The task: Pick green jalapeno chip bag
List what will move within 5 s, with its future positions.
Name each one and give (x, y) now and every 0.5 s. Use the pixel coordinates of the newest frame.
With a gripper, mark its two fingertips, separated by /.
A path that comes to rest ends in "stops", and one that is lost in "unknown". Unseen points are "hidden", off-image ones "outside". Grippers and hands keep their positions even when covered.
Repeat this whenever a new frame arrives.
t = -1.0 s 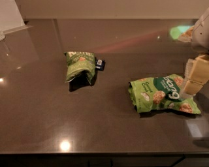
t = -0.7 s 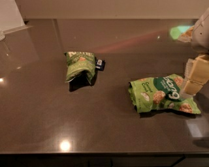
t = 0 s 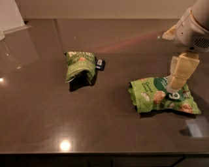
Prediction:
green jalapeno chip bag: (81, 66) (81, 66) (81, 66) (81, 66) (81, 66) (81, 66) (81, 66) (80, 65) (80, 63) (81, 54) (82, 45)
robot gripper: (170, 91)/(163, 37) (150, 84)/(144, 36) (131, 80)/(126, 35) (111, 77)/(108, 34) (98, 79)/(97, 38) (87, 84)/(88, 43) (82, 87)/(83, 47) (79, 80)/(80, 56) (81, 71)/(81, 64) (83, 60)/(82, 53) (85, 49)/(83, 42)

